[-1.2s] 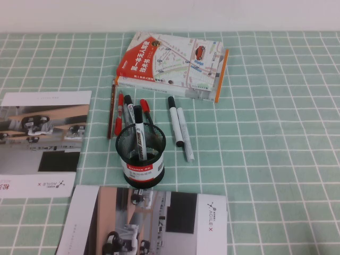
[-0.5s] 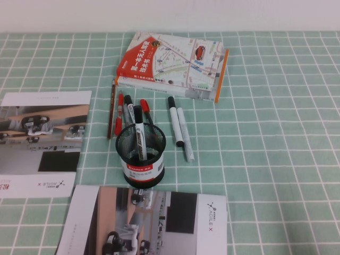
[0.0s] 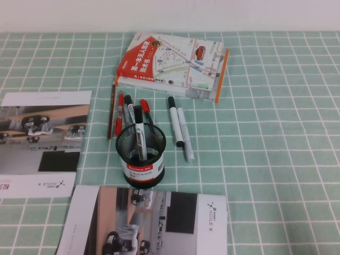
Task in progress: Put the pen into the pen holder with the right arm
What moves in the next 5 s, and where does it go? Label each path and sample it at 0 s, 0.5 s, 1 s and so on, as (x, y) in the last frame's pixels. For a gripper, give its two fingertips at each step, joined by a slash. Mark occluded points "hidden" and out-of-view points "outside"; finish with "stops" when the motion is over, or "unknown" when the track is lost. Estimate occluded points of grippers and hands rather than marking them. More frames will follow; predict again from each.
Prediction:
white pen: (185, 134) (185, 134) (185, 134) (185, 134) (185, 134) (190, 134) (195, 108) (181, 81) (154, 96) (143, 119) (141, 129)
white marker with black cap: (176, 122) (176, 122) (176, 122) (176, 122) (176, 122) (162, 123) (158, 123) stops
black-capped marker with printed label: (141, 136) (141, 136) (141, 136) (141, 136) (141, 136) (141, 136) (141, 136) (141, 136) (140, 136) (136, 137) (131, 139)
black robot gripper: outside outside (279, 136)/(275, 118) (169, 106)/(190, 123) (179, 127)/(193, 125) (185, 134)/(195, 131) (191, 110)/(200, 110) (177, 90)/(183, 86) (149, 104)/(157, 96) (150, 115)/(158, 107) (170, 112)/(172, 103)

